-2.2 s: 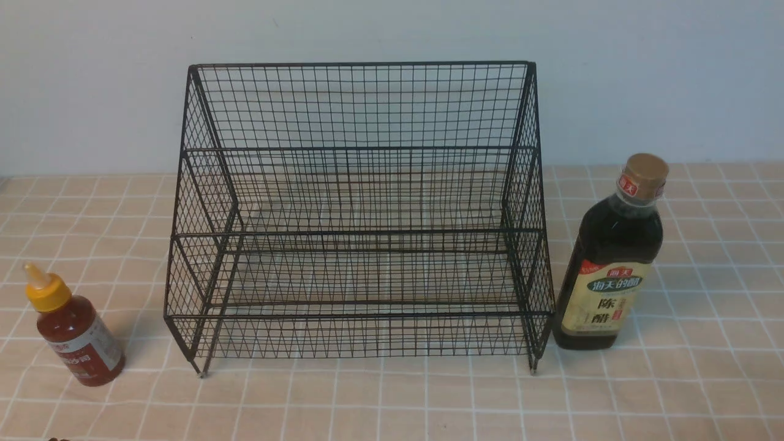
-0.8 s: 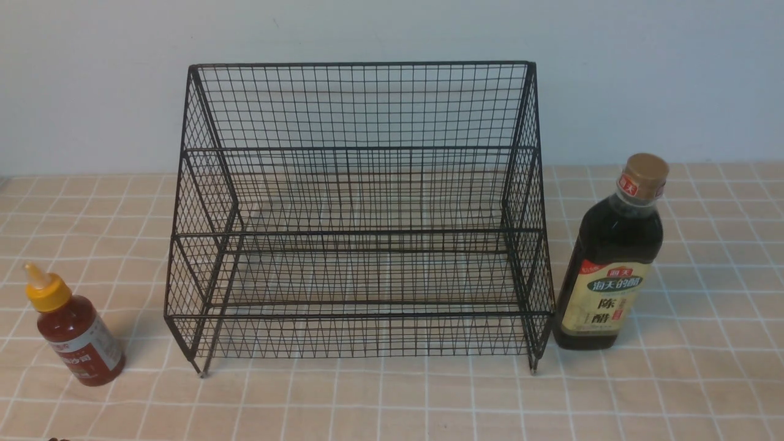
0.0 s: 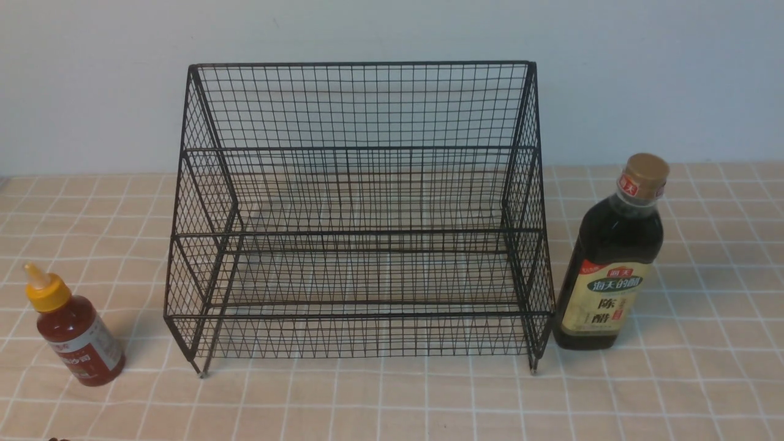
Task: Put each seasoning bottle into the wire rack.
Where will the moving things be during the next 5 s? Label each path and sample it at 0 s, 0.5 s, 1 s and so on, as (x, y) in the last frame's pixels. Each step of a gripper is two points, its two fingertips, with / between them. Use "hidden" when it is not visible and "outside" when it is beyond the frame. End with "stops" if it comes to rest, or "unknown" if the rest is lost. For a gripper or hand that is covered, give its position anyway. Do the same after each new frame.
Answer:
dark vinegar bottle: (611, 258) (611, 258) (611, 258) (616, 257) (655, 166) (634, 110) (557, 109) (512, 127) (515, 165) (507, 194) (496, 195)
robot's right gripper: outside (690, 133)/(733, 125) (629, 148)/(696, 134) (601, 192)/(652, 180) (656, 82)/(700, 68) outside outside (505, 5)/outside (494, 66)/(531, 56) (484, 101)/(519, 92) (483, 72)/(532, 62)

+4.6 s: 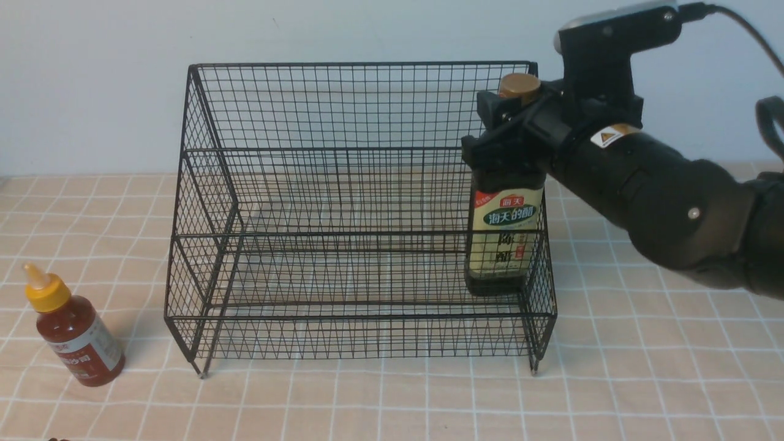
robot's left gripper: outside outside outside outside outside outside outside outside outside outside (37, 403)/(37, 403)
robot's right gripper: (483, 99)/(521, 89) (483, 72)/(527, 61) (519, 136)/(520, 136) (777, 131)/(778, 131) outside outside outside outside stops

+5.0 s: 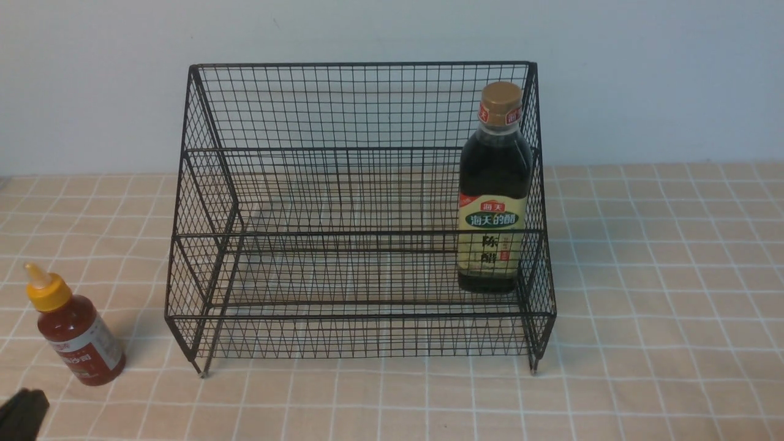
red sauce bottle with yellow cap: (77, 332) (77, 332) (77, 332) (77, 332) (77, 332) (76, 333) (75, 324) (88, 271) (101, 218) (165, 231) (229, 263)
robot's left gripper: (37, 403)/(37, 403) outside outside outside outside/(38, 215) outside/(70, 267) (35, 272)/(69, 268) (0, 187)/(41, 186) (35, 84)/(69, 82) (178, 121)/(208, 122) (237, 179)/(264, 183)

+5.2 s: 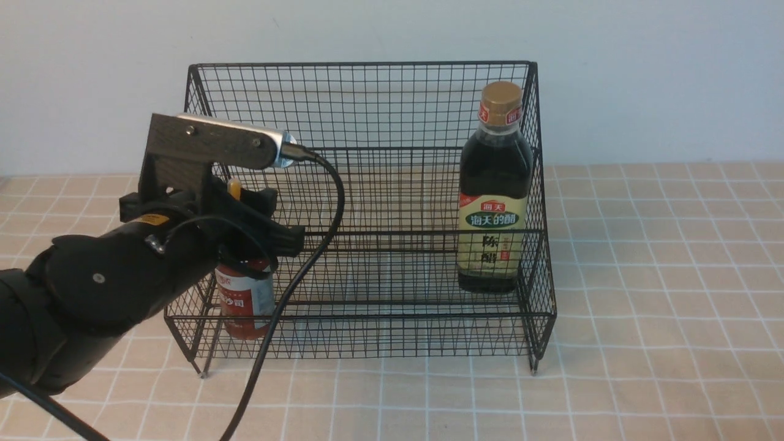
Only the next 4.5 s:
red sauce bottle with yellow cap: (244, 273) (268, 288) (274, 287) stops
robot's left gripper: (246, 192)/(273, 197) (264, 215)/(297, 223) (277, 185)/(301, 194) (252, 360)/(252, 360) (23, 285)/(23, 285) (5, 291)/(5, 291) (48, 437)/(48, 437) outside stops

